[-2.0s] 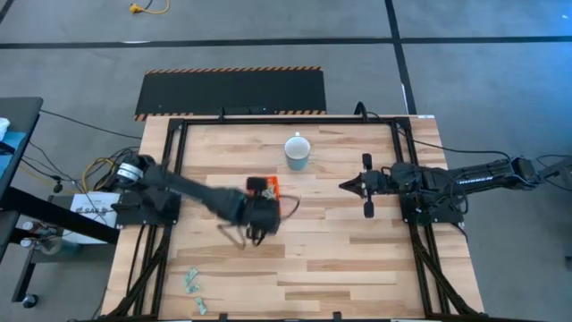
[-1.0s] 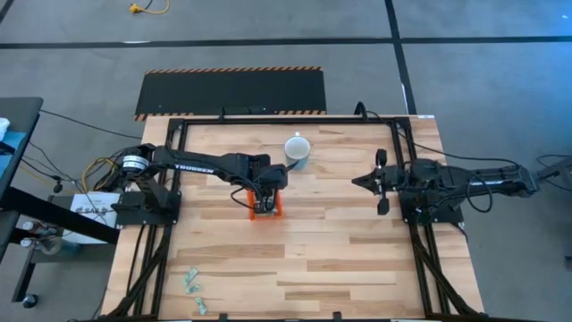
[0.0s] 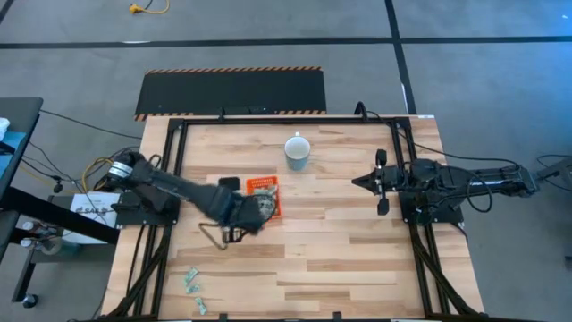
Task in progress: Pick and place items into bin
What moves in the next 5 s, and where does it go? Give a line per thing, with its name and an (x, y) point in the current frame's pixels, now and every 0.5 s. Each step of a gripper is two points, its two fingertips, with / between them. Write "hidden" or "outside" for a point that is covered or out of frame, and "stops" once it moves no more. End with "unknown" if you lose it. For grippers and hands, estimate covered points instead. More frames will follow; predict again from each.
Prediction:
pale green wrapped candy: (190, 276) (190, 276) (190, 276) hidden hidden hidden hidden hidden hidden hidden (262, 189)
robot's left gripper: (236, 206)/(236, 214) (217, 238)/(219, 246) (204, 258)/(207, 266) (194, 262)/(200, 272) (187, 267)/(192, 276) (188, 271)/(191, 279) (198, 275)/(198, 275) (251, 232)/(251, 232) (262, 193)/(262, 193) (262, 184)/(263, 186) (229, 205)/(231, 211)

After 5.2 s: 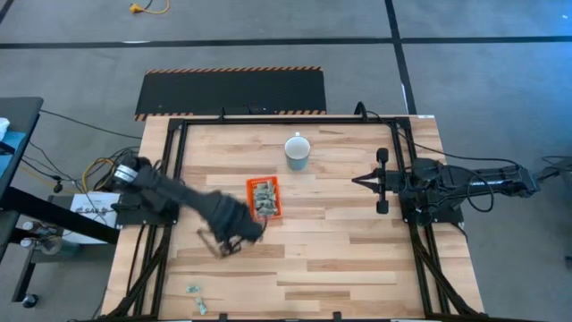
robot's left gripper: (219, 225)/(221, 231) (204, 267)/(208, 275) (198, 283)/(204, 293) (190, 283)/(196, 293) (191, 282)/(196, 292) (186, 285)/(189, 296) (189, 285)/(190, 291) (210, 278)/(210, 278) (253, 219)/(254, 219) (263, 203)/(263, 203) (268, 203)/(268, 207)

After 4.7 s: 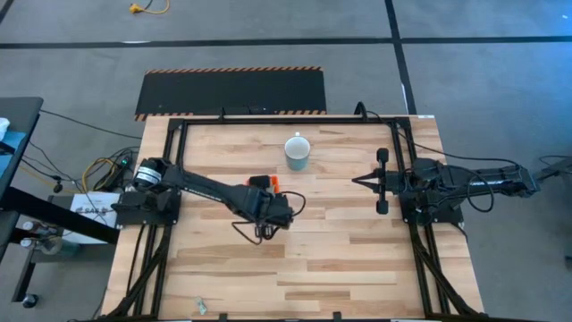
robot's left gripper: (267, 205)/(267, 205) (264, 209)/(264, 215) (230, 249)/(232, 256) (220, 287)/(218, 295) (224, 304)/(224, 313) (211, 310)/(212, 319) (201, 304)/(199, 311) (200, 303)/(197, 310) (201, 300)/(198, 306) (205, 300)/(205, 302) (237, 290)/(237, 290)

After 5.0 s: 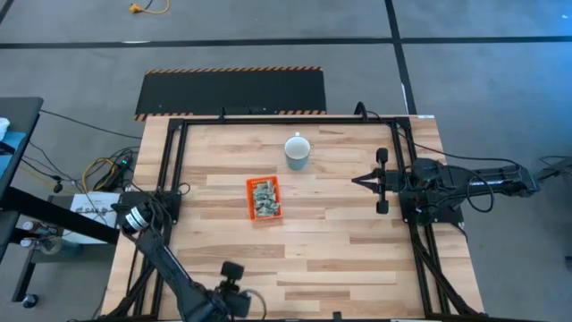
robot's left gripper: (237, 290)/(237, 290) (255, 209)/(255, 210) (263, 191)/(263, 191) (265, 192)/(265, 193) (262, 195)/(262, 199) (258, 182)/(258, 183) (214, 172)/(214, 172) (208, 201)/(208, 201) (219, 163)/(219, 163) (189, 153)/(189, 153) (168, 151)/(168, 151)

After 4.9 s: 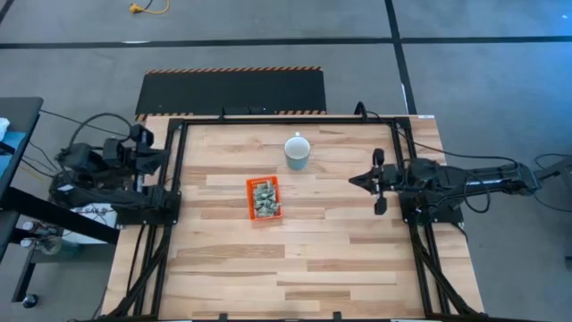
robot's left gripper: (172, 151)/(172, 151) (172, 154)/(172, 154) (201, 166)/(201, 166) (212, 175)/(212, 175) (215, 178)/(215, 178) (218, 181)/(218, 181) (224, 184)/(224, 184) stops
robot's right gripper: (349, 180)/(349, 180) (347, 180)/(347, 180) (364, 165)/(364, 165) (389, 163)/(389, 163) (386, 167)/(386, 167) (375, 174)/(375, 174) (357, 191)/(357, 191) stops

